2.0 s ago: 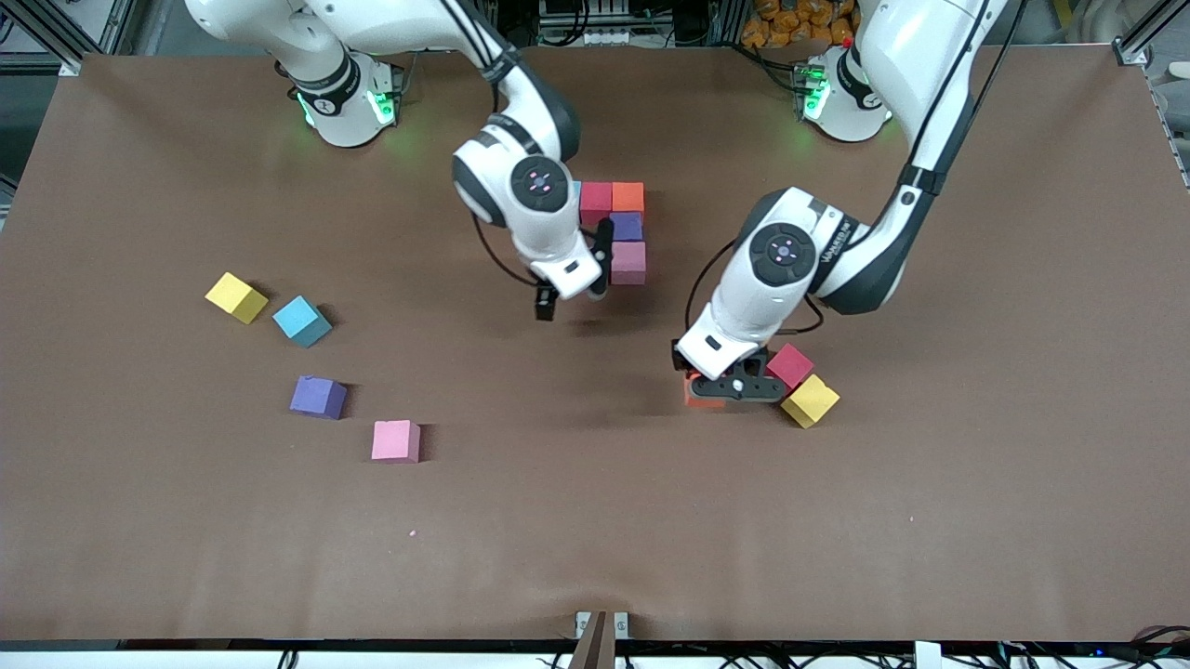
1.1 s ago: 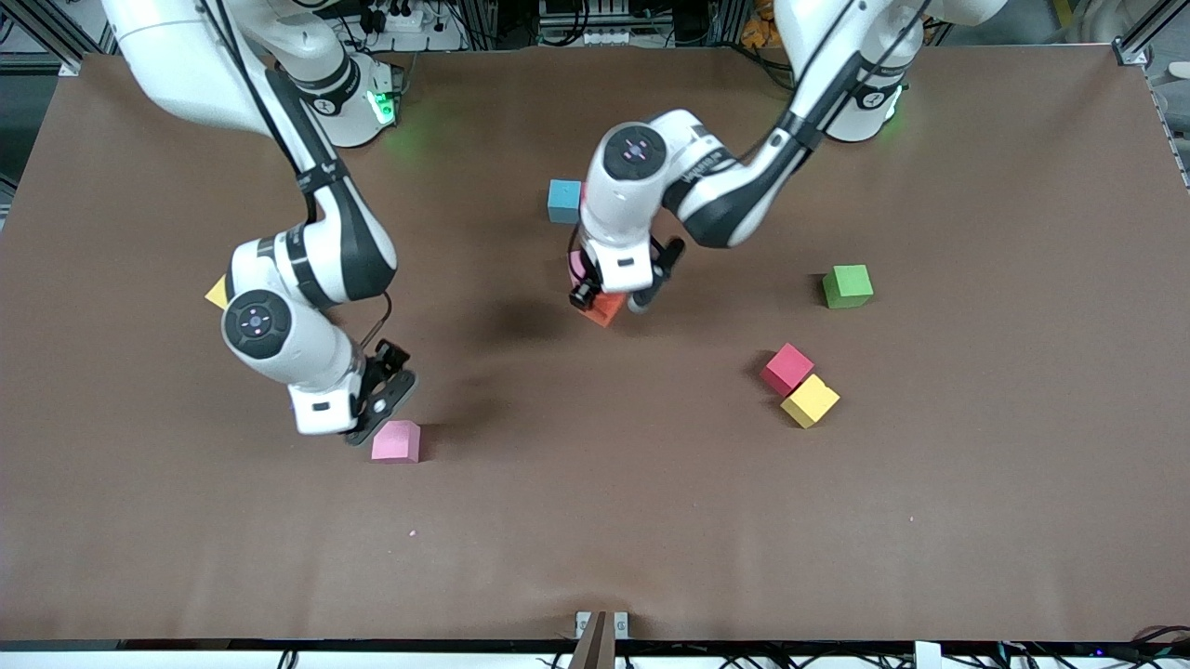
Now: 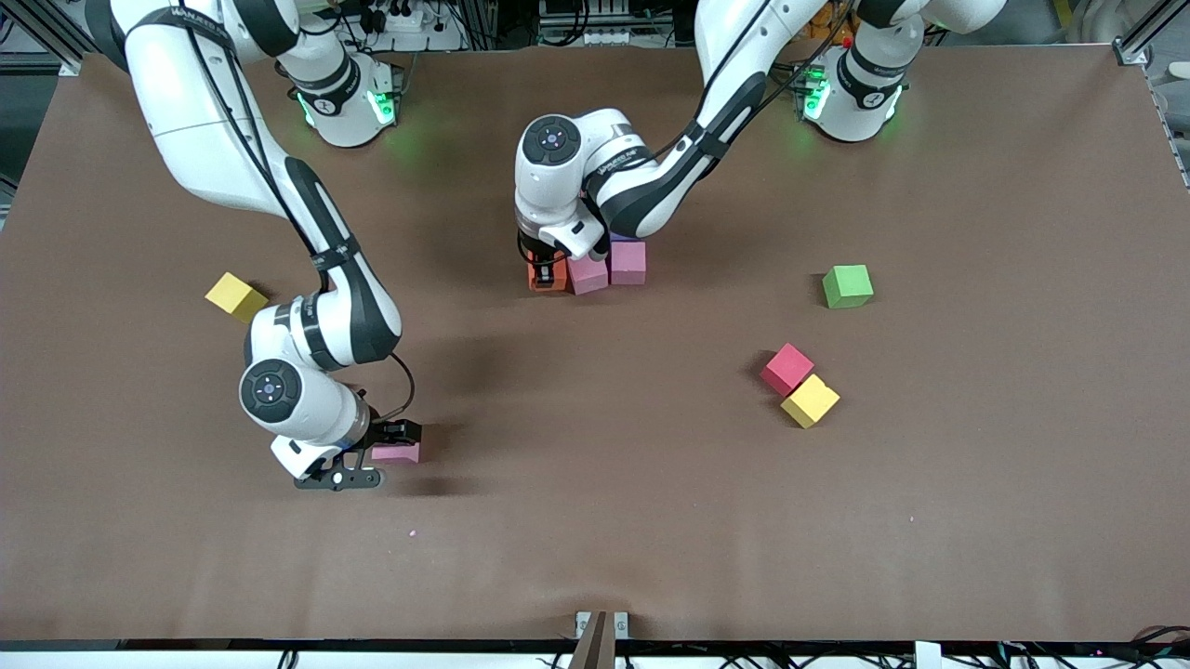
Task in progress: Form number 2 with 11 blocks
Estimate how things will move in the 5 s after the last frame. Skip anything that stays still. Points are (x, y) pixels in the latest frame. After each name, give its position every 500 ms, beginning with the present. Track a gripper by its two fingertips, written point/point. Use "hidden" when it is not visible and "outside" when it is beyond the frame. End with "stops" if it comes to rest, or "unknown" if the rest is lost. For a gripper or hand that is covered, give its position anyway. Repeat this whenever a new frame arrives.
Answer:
pink block: (396, 442) (394, 443) (393, 444) (393, 444) (395, 443) (396, 442) (396, 442) (396, 442) (396, 442) (413, 436) (488, 401)
robot's left gripper: (540, 281)/(538, 256) (543, 285)/(542, 261) (544, 285)/(543, 261) (546, 283)/(545, 259) (549, 280)/(548, 256) (547, 272)/(547, 248) (548, 272)/(549, 248) (549, 273)/(551, 250) (548, 280)/(551, 239) (543, 286)/(547, 244) (583, 331)/(594, 286)
robot's right gripper: (360, 442)/(410, 440) (367, 438)/(415, 441) (377, 442)/(407, 444) (381, 440)/(409, 442) (382, 439)/(410, 441) (382, 439)/(410, 441) (383, 439)/(411, 441) (383, 439)/(411, 441) (383, 439)/(411, 441) (399, 434)/(427, 437) (471, 395)/(499, 398)

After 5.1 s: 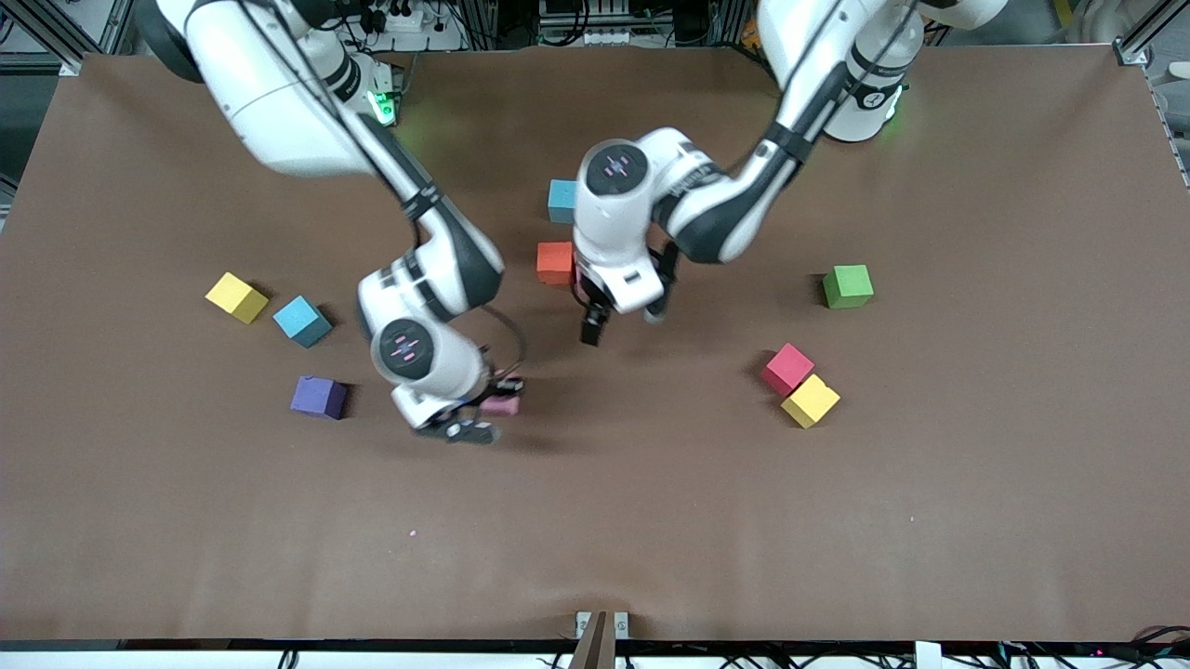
pink block: (498, 396) (534, 355) (555, 321) (556, 302) stops
robot's left gripper: (594, 340)/(608, 295) (680, 368)/(710, 325) (750, 374)/(791, 338) (758, 371)/(804, 342) (766, 372)/(813, 346) (772, 374)/(821, 352) (787, 386)/(832, 359) (783, 389)/(824, 358) (778, 391)/(817, 358) (774, 383)/(812, 351) (770, 381)/(803, 354)
robot's right gripper: (486, 387)/(514, 390) (539, 339)/(567, 342) (544, 316)/(571, 316) (542, 301)/(569, 301) (537, 295)/(564, 294) (538, 295)/(564, 294) (540, 295)/(566, 294) (531, 292)/(578, 290) (508, 298)/(558, 299) (415, 349)/(465, 361) (337, 383)/(384, 395)

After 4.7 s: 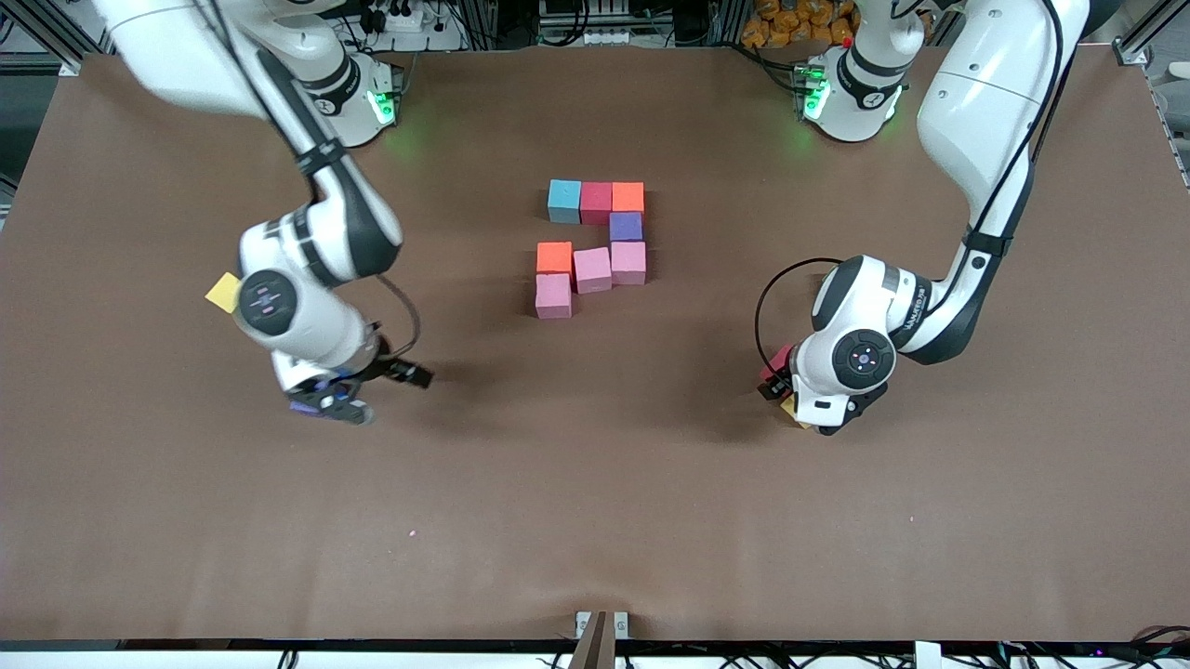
red block: (788, 368) (778, 371) (770, 374) hidden hidden hidden (579, 341) (572, 333) (567, 329) stops
robot's left gripper: (772, 383)/(810, 352) (772, 379)/(797, 359) (732, 380)/(760, 364) (665, 378)/(696, 368) (607, 373)/(639, 366) (564, 356)/(596, 353) (553, 342)/(585, 339) (548, 326)/(579, 324) stops
robot's right gripper: (377, 365)/(424, 381) (313, 391)/(362, 396) (283, 402)/(334, 399) (291, 404)/(340, 401) (289, 405)/(339, 401) (284, 400)/(333, 397) (284, 404)/(333, 402) (292, 405)/(332, 405) (300, 404)/(330, 403) (312, 400)/(343, 400) (314, 400)/(345, 400)

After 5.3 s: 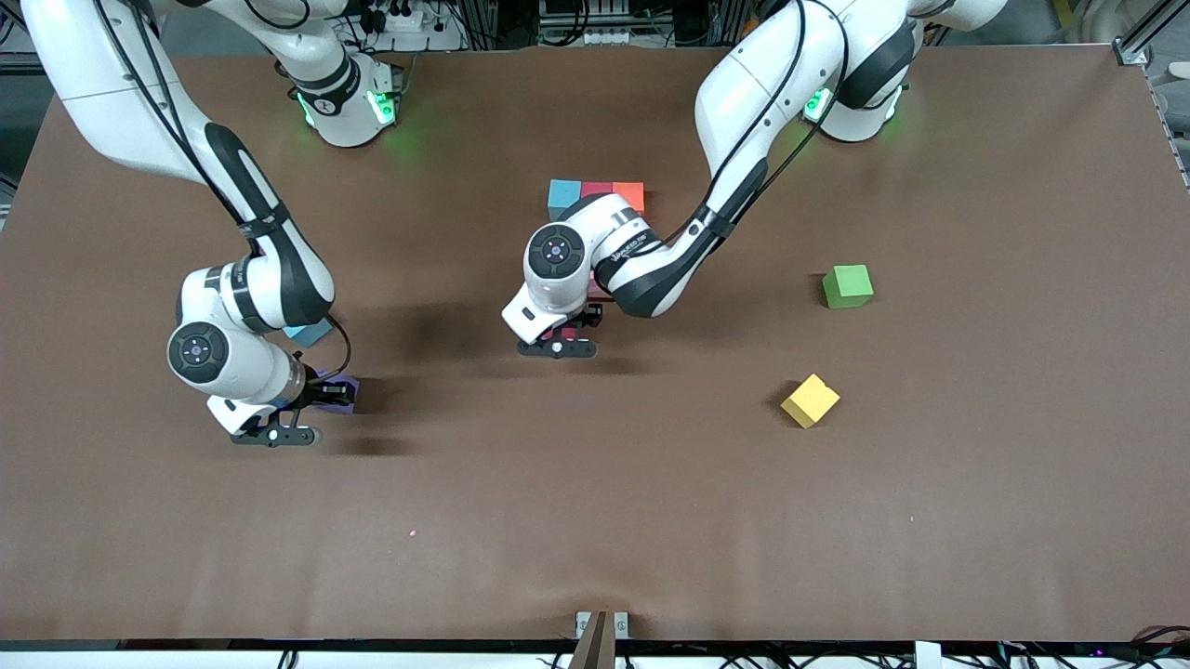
purple block: (335, 394) (335, 394) (335, 394) (333, 394) (345, 390) (378, 377) (429, 364) (490, 341) (552, 317) (588, 315) (595, 324)
robot's left gripper: (544, 324)/(575, 325) (544, 325)/(574, 326) (543, 324)/(573, 325) (531, 318)/(577, 320) (521, 321)/(570, 323) (565, 337)/(619, 333) (700, 358)/(759, 346) (798, 380)/(856, 368) (829, 384)/(887, 385) (816, 387)/(870, 400) (818, 391)/(869, 412)
robot's right gripper: (314, 400)/(345, 400) (314, 400)/(344, 400) (314, 400)/(344, 400) (314, 400)/(344, 401) (318, 397)/(348, 398) (353, 384)/(383, 389) (405, 367)/(433, 378) (485, 333)/(507, 353) (544, 302)/(558, 329) (578, 302)/(586, 330) (584, 315)/(591, 343)

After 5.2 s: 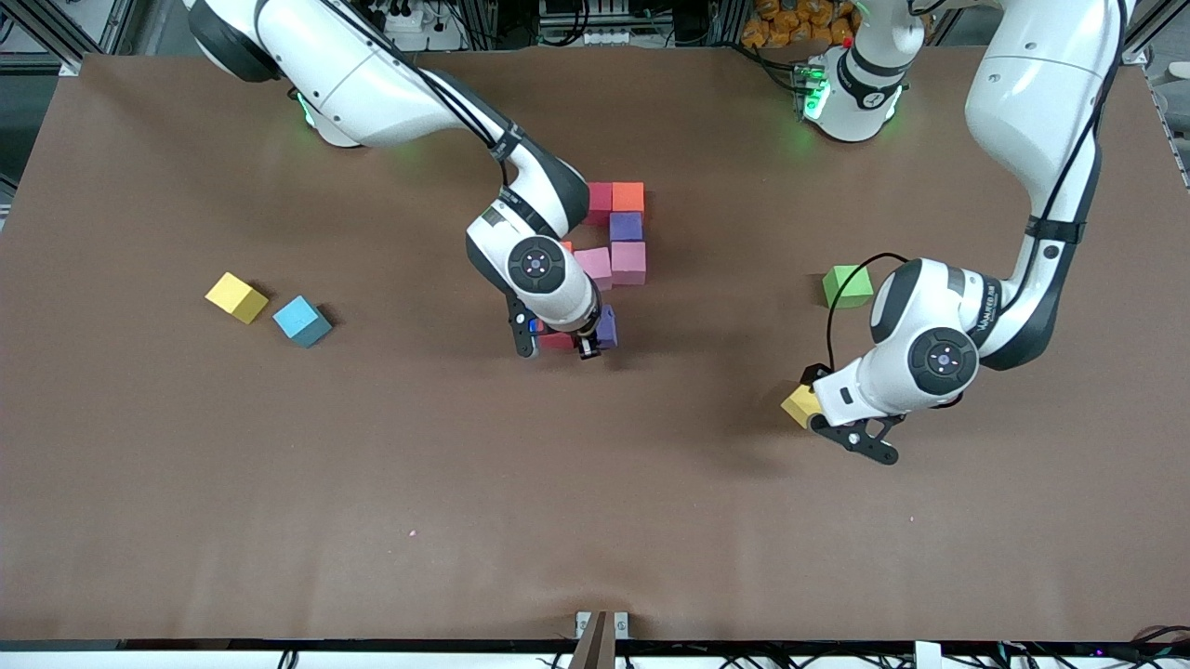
yellow block: (809, 400) (809, 400) (809, 400) (809, 400) (807, 405) (794, 407) (774, 403) (748, 389) (714, 370) (679, 357) (646, 347)
robot's left gripper: (814, 390)/(865, 412) (802, 386)/(849, 409) (795, 386)/(842, 410) (799, 387)/(839, 410) (806, 393)/(830, 411) (798, 393)/(816, 416) (782, 388)/(796, 414) (758, 375)/(769, 402) (727, 357)/(735, 384) (689, 339)/(693, 365) (658, 333)/(660, 358)
robot's right gripper: (586, 316)/(593, 343) (576, 319)/(583, 347) (573, 318)/(580, 346) (575, 314)/(583, 341) (573, 312)/(581, 339) (572, 307)/(581, 341) (573, 302)/(584, 347) (571, 301)/(583, 348) (516, 322)/(533, 371) (438, 354)/(464, 401) (370, 370)/(402, 413)

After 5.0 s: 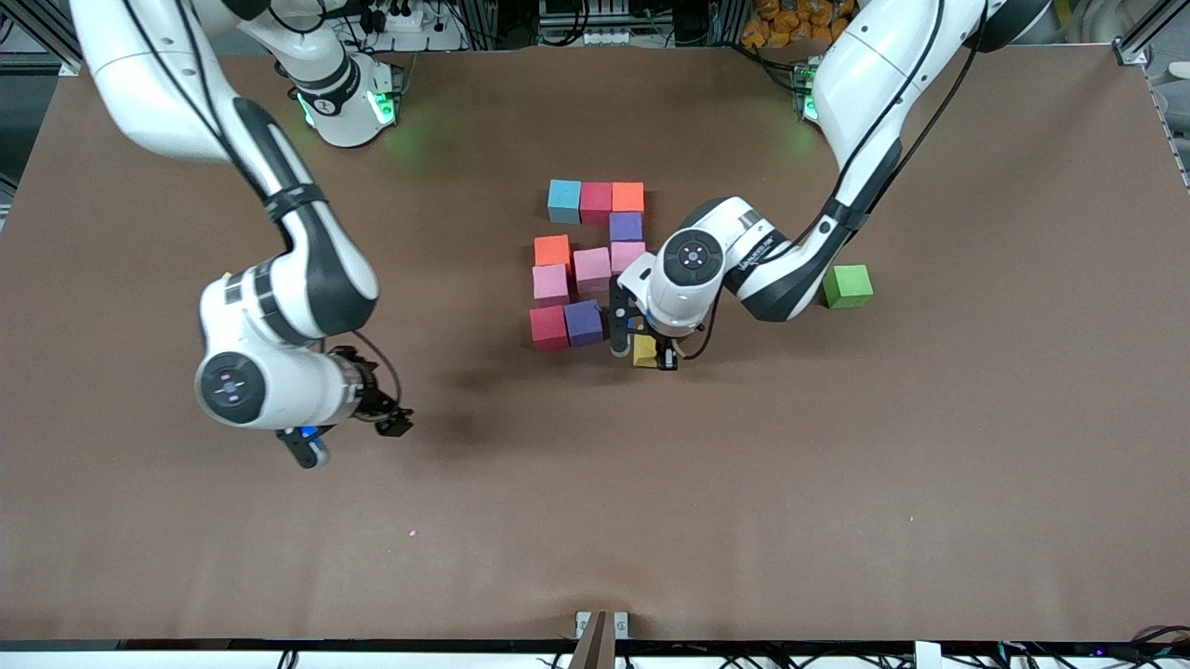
yellow block: (647, 347) (634, 336) (627, 330) stops
robot's left gripper: (659, 334)/(661, 358) (642, 324)/(645, 348) (633, 316)/(635, 340) (629, 313)/(632, 337) (625, 312)/(627, 336) (623, 302)/(629, 348) (636, 297)/(645, 344) (698, 321)/(722, 372) (803, 350)/(846, 399) (885, 375)/(943, 418) (944, 380)/(1023, 403)
robot's right gripper: (373, 370)/(406, 412) (332, 373)/(371, 408) (313, 370)/(356, 398) (296, 350)/(343, 369) (304, 315)/(354, 328) (294, 303)/(347, 307) (267, 308)/(322, 303) (216, 292)/(276, 285) (159, 274)/(228, 263) (88, 265)/(165, 251) (59, 255)/(141, 240)

